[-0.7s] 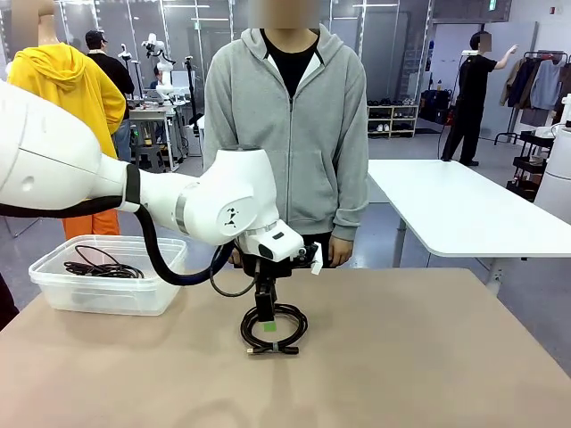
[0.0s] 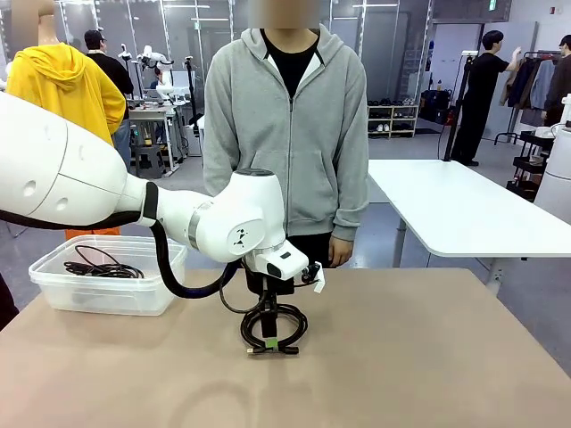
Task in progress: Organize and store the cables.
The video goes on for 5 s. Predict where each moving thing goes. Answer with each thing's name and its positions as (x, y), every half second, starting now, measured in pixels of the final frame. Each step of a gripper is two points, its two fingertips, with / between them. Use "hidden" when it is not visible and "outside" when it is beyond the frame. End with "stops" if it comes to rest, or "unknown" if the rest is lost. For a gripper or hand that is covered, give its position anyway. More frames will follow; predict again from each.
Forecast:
coiled black cable: (274, 329) (274, 329) (274, 329) (274, 329) (274, 331) (275, 305) (276, 280) (277, 254) (246, 237) (215, 219) (144, 218)
robot gripper: (272, 348)/(270, 320) (273, 356)/(272, 328) (275, 365)/(273, 336) (277, 363)/(275, 339) (277, 356)/(277, 349) (278, 329)/(277, 323) (278, 303)/(278, 297) (278, 276)/(278, 271) (244, 257)/(243, 252) (209, 238)/(208, 233) (139, 236)/(138, 231)

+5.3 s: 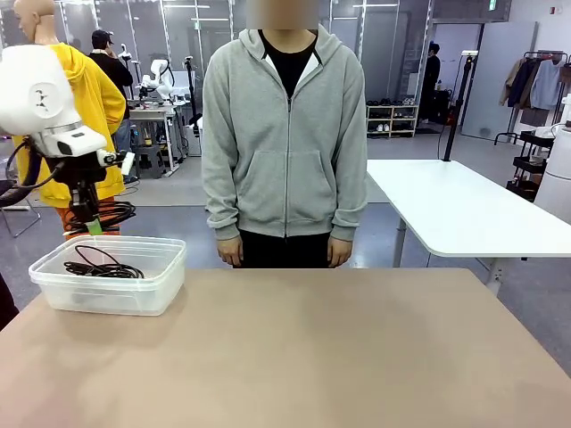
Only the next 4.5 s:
coiled black cable: (101, 217) (98, 234) (95, 252) (93, 266) stops
robot gripper: (96, 235)/(96, 230) (96, 244)/(99, 236) (95, 254)/(102, 242) (95, 262)/(104, 246) stops

